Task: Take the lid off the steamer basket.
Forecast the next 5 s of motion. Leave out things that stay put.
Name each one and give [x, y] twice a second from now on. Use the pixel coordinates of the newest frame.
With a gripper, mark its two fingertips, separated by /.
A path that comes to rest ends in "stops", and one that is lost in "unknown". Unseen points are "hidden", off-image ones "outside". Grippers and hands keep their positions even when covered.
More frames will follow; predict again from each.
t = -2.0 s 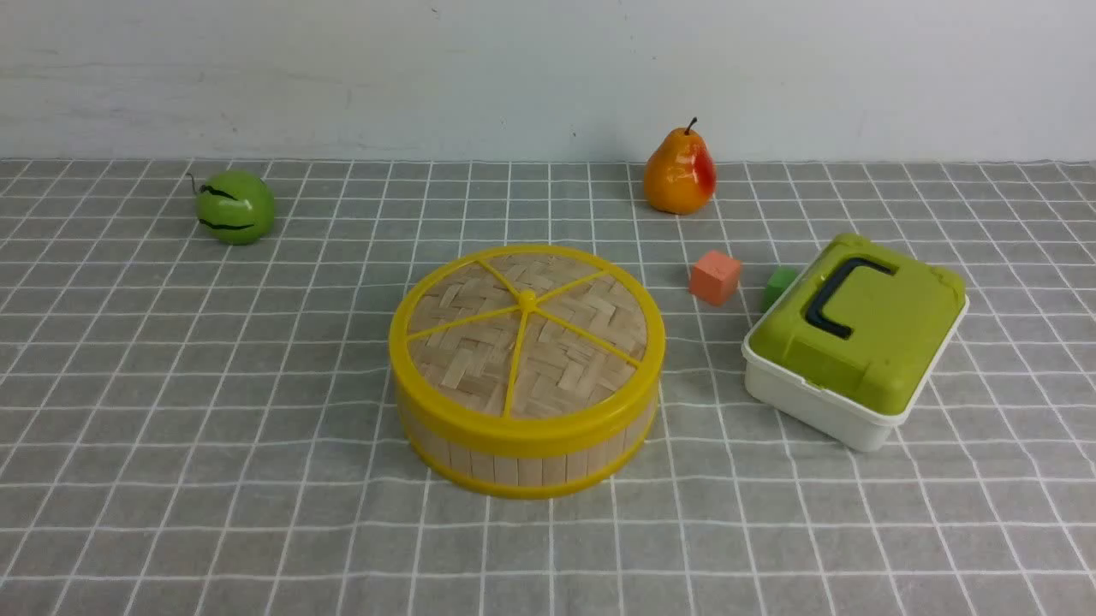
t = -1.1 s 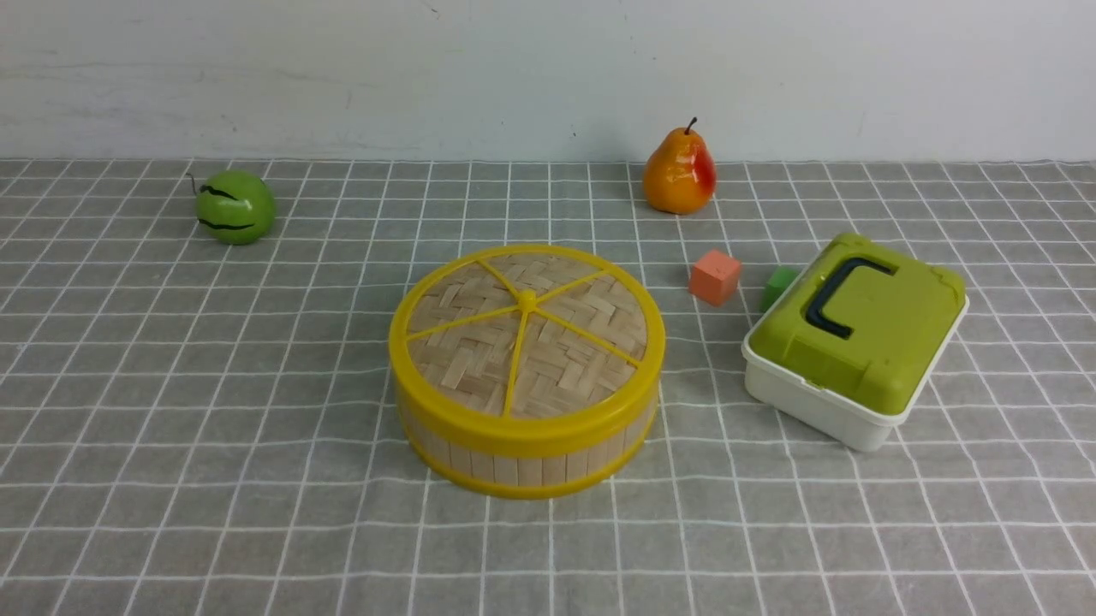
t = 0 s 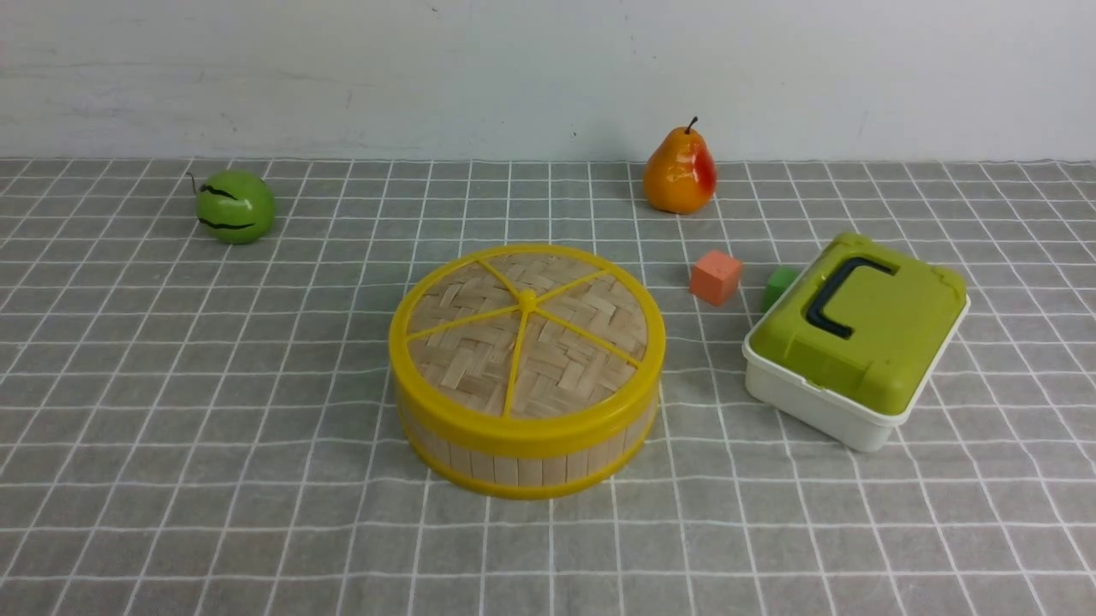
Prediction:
yellow-rimmed woven bamboo lid: [528, 341] [528, 341] [528, 341] [528, 341] [528, 341] [528, 341] [509, 295] [418, 247] [261, 299] [237, 361] [238, 367]
robot's left gripper: outside outside [218, 99]/[218, 99] [468, 251]/[468, 251] [499, 267]/[549, 291] [522, 287]/[564, 309] [517, 292]/[531, 298] [330, 28]/[349, 34] [170, 230]/[188, 229] [221, 328]/[236, 327] [162, 191]/[205, 185]

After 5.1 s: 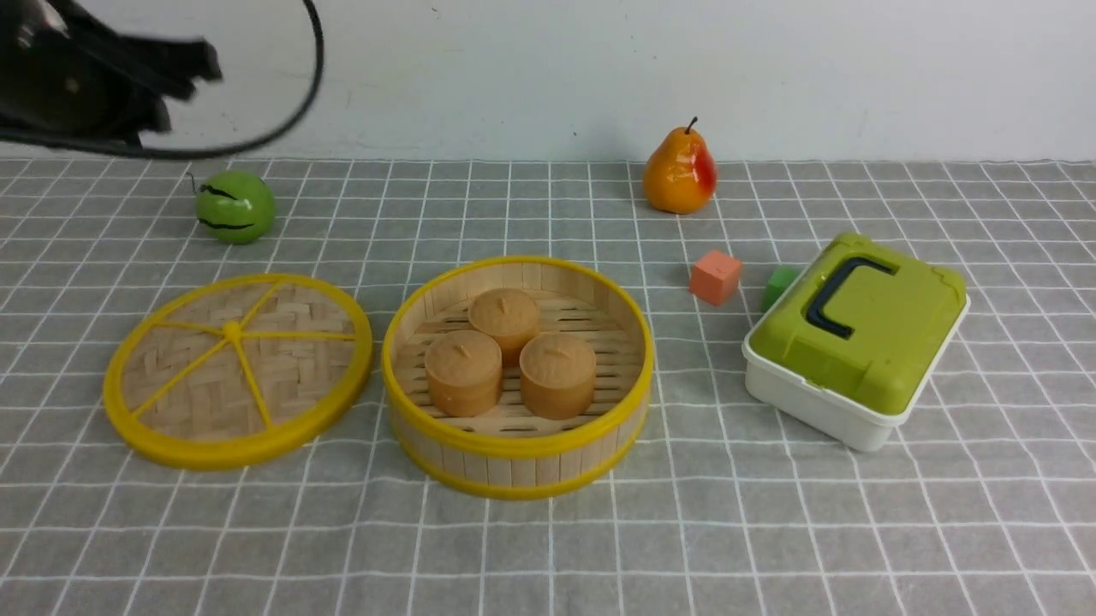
robot's left gripper: [126, 107]/[154, 101] outside outside outside outside stops

